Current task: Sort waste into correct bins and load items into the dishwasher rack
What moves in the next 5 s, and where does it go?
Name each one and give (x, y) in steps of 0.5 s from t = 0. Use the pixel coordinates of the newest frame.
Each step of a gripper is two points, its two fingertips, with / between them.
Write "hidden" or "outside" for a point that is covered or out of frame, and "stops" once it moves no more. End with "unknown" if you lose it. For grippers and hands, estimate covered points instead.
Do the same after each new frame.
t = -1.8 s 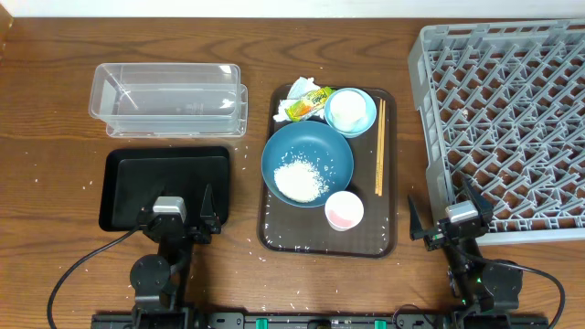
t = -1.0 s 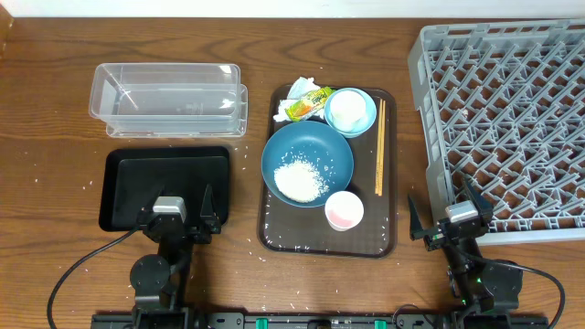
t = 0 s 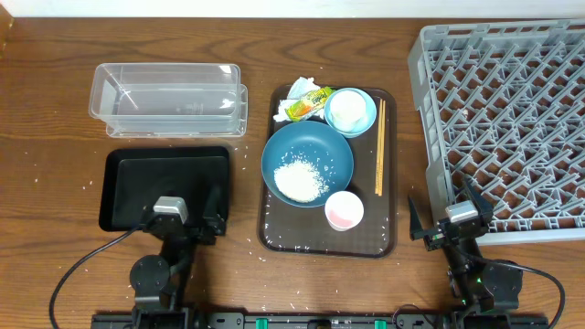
dark blue plate: (307, 164) (307, 164) (307, 164) (307, 164) (307, 164) (306, 162) (305, 160) (303, 158) (296, 149) (259, 157) (233, 161)
pile of white rice: (299, 181) (299, 181) (299, 181) (299, 181) (299, 181) (297, 178) (295, 173) (292, 169) (288, 162) (251, 173) (225, 179)
left gripper: (161, 186)/(217, 186) (218, 182)/(243, 199) (259, 170)/(264, 179) (322, 154)/(321, 168) (352, 158)/(359, 174) (353, 161)/(362, 174) (349, 163)/(359, 172) (346, 164)/(355, 170) (338, 155)/(347, 161) (295, 143)/(303, 148) (258, 132)/(266, 135)

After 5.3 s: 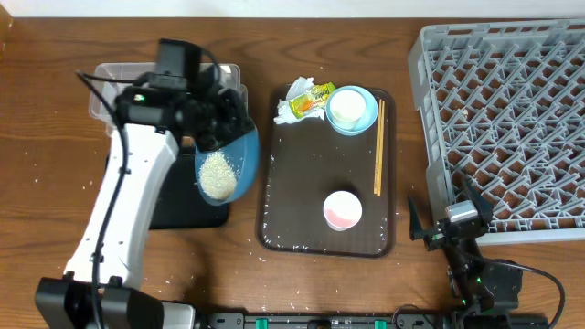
dark blue plate: (227, 160) (211, 164) (194, 163) (181, 165) (195, 166) (233, 162) (289, 152) (301, 154) (308, 164) stops
pile of white rice: (218, 176) (200, 183) (187, 192) (189, 193) (190, 191) stops
left gripper: (241, 127)/(250, 127) (206, 132)/(215, 128) (177, 136)/(183, 131) (155, 141)/(160, 135) (178, 148)/(184, 141) (239, 160)/(246, 154) (318, 170)/(325, 173) (331, 169)/(339, 175) (319, 173)/(327, 181) (250, 169)/(260, 182) (181, 166)/(194, 183)
right gripper: (409, 196)/(465, 181) (409, 196)/(465, 181) (409, 196)/(465, 181) (409, 196)/(465, 181) (409, 196)/(465, 181) (409, 196)/(465, 181) (409, 196)/(465, 181) (409, 196)/(465, 181) (407, 199)/(461, 182) (395, 211)/(440, 189) (382, 223)/(418, 195)

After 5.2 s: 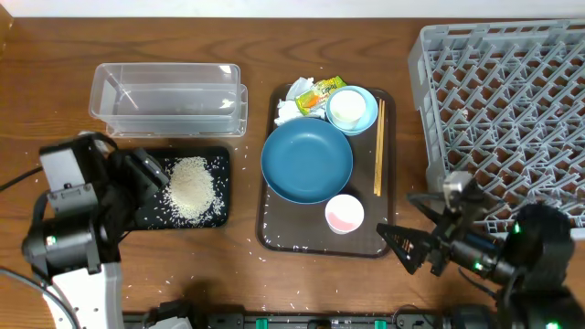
pink cup: (345, 214) hidden hidden hidden hidden hidden hidden hidden (518, 63) (543, 61) (559, 72)
right gripper: (378, 228)/(409, 197) (343, 241)/(369, 211) (318, 242)/(343, 217) (321, 236)/(341, 217) (326, 233)/(340, 218) (326, 233)/(340, 218) (327, 232)/(340, 219) (385, 160)/(391, 146) (474, 89)/(477, 81) (544, 66)/(548, 60) (564, 79)/(569, 73)

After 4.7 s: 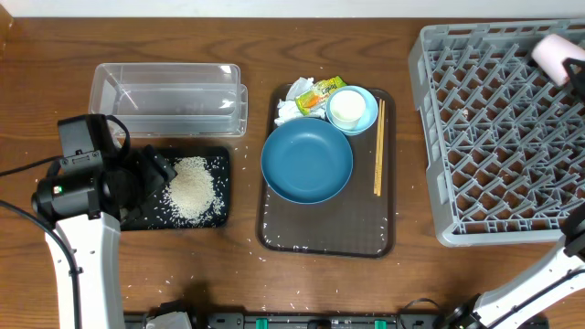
pink cup: (559, 59) (559, 80) (573, 97) (573, 113) hidden (573, 113) stops
white cup: (347, 107) (347, 107) (347, 107) (347, 107) (347, 107) hidden hidden (517, 84) (529, 99) (533, 108) (534, 117)
right gripper: (563, 66)/(568, 59) (565, 88)/(570, 82) outside outside (415, 83)/(419, 66) (330, 111)/(342, 100) (334, 98)/(343, 90) (482, 80)/(486, 74) (540, 99)/(544, 92) (543, 115)/(549, 109) (498, 111)/(504, 99)

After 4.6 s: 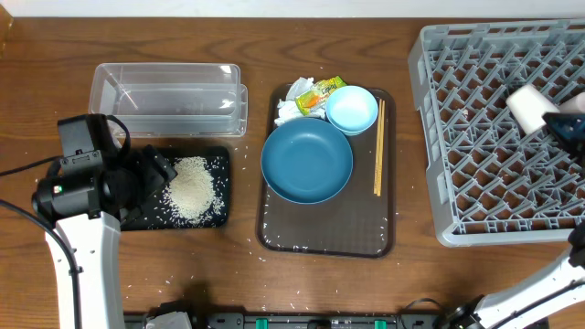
white cup: (533, 110) (534, 119) (535, 128) (534, 134) stops
right gripper: (542, 118)/(549, 112) (488, 110)/(493, 96) (433, 102)/(436, 80) (452, 99)/(453, 74) (506, 102)/(507, 81) (524, 114)/(529, 103) (524, 114)/(533, 107) (477, 100)/(488, 89) (322, 115)/(344, 132) (319, 114)/(342, 117) (320, 112)/(340, 106)

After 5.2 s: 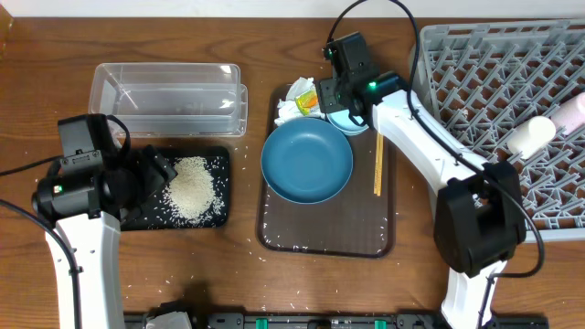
small light blue bowl: (352, 110) (352, 110) (352, 110) (398, 80) (487, 33) (528, 27) (529, 36) (530, 49) (531, 72) stops
right gripper: (324, 111)/(340, 106) (324, 115)/(337, 111) (325, 119)/(335, 115) (377, 89)/(384, 82) (479, 35)/(484, 24) (530, 20)/(533, 13) (529, 36)/(532, 29) (533, 53)/(536, 45) outside outside (525, 55)/(541, 38)

